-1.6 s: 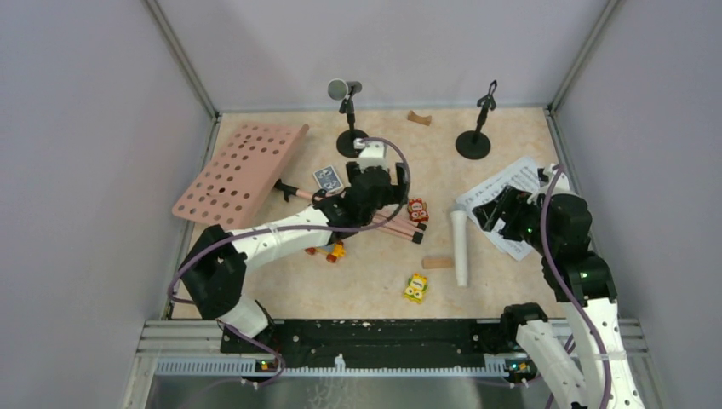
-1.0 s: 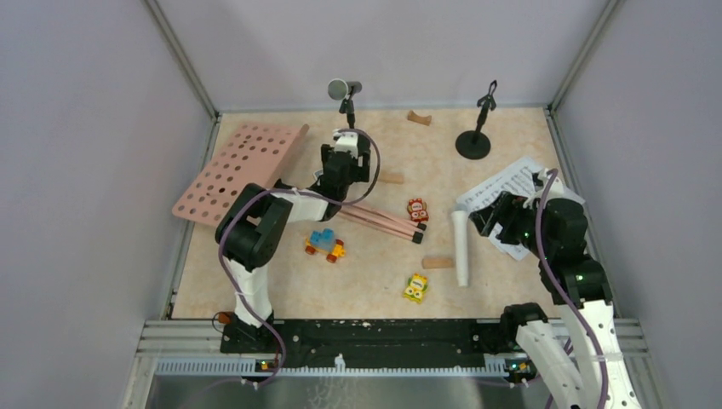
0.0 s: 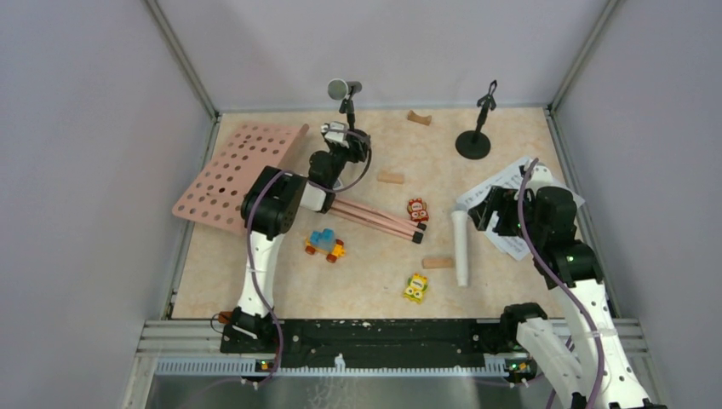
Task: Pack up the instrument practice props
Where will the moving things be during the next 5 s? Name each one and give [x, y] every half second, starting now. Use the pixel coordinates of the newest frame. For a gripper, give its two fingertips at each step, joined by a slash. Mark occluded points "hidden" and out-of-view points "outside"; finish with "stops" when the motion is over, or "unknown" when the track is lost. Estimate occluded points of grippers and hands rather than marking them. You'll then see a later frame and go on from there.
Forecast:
black microphone with grey head: [344, 88] [348, 87] [351, 86] [354, 89] [358, 95] [370, 127] [374, 184] [385, 211] [394, 210] [390, 215] [389, 216]
black round-base microphone stand: [351, 127] [355, 125] [359, 124] [362, 129] [365, 135] [379, 166] [373, 223] [376, 251] [392, 244] stops
robot's left gripper: [348, 129]/[368, 135] [351, 113]/[369, 119] [357, 105]/[373, 111] [363, 108]/[369, 111] [369, 118]/[375, 121] [382, 129]/[387, 135] [388, 221]/[392, 229] [392, 237]/[396, 244] [408, 225]/[414, 238] [384, 235]/[397, 262] [374, 219]/[390, 249]
robot's right gripper: [471, 210]/[496, 212] [478, 197]/[502, 197] [479, 192]/[503, 192] [480, 192]/[502, 192] [480, 193]/[502, 192] [481, 202]/[502, 200] [479, 208]/[500, 206] [476, 211]/[497, 209] [477, 214]/[498, 212] [472, 215]/[493, 212] [458, 211]/[477, 200]

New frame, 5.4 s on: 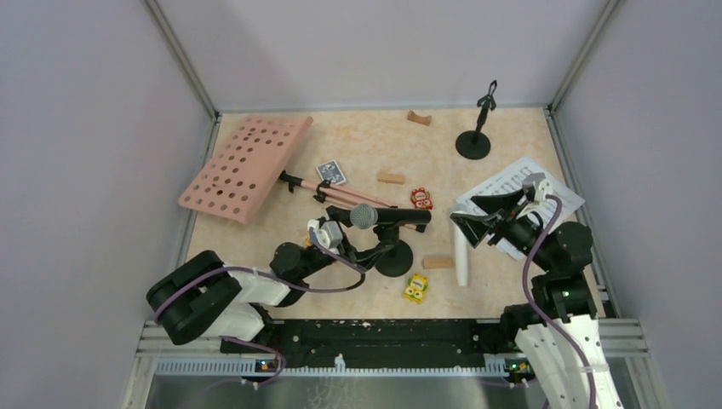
black microphone with grey head: [389, 216] [389, 216] [389, 215] [386, 213] [385, 212] [390, 203] [434, 180] [465, 223] [471, 242] [474, 244] [470, 247]
robot's left gripper: [377, 212]/[393, 243] [379, 211]/[395, 242] [378, 210]/[395, 241] [378, 211]/[395, 241] [379, 214]/[393, 239] [381, 222]/[385, 229] [375, 220]/[381, 229] stops
robot's right gripper: [452, 212]/[470, 197] [422, 227]/[433, 196] [384, 224]/[389, 194] [375, 222]/[377, 200] [371, 217]/[372, 207] [371, 218]/[373, 206] [423, 159]/[433, 152] [458, 211]/[467, 211] [471, 229]/[480, 230] [471, 230]/[480, 231] [462, 233]/[480, 234]

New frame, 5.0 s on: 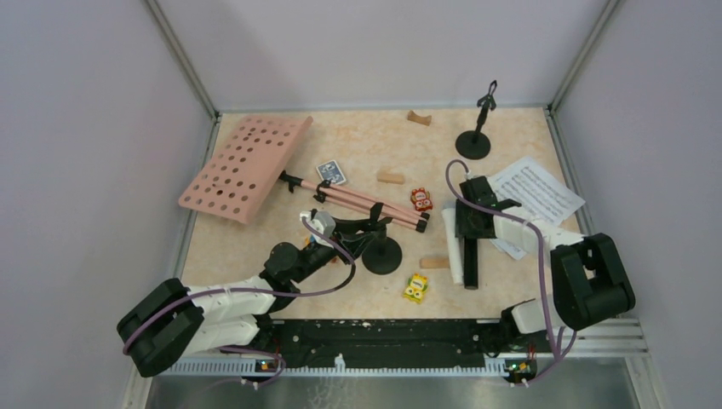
black round-base microphone stand: [381, 243] [381, 243] [380, 244] [387, 227] [400, 199] [413, 171] [419, 156] [423, 143] [425, 130] stops
robot's left gripper: [370, 221]/[377, 230] [366, 214]/[383, 237] [345, 204]/[368, 230] [316, 211]/[343, 233] [314, 214]/[341, 235] [306, 212]/[335, 229] [290, 213]/[320, 215] [295, 222]/[325, 225] [289, 224]/[320, 226] [293, 227]/[325, 230] [294, 222]/[327, 227]
robot's right gripper: [463, 233]/[480, 234] [451, 198]/[473, 198] [397, 247]/[407, 225] [377, 242]/[388, 222] [371, 229]/[373, 224] [383, 184]/[387, 178] [420, 130]/[426, 128] [424, 111]/[429, 110] [422, 111]/[446, 106] [439, 134]/[466, 131] [470, 173]/[501, 172]

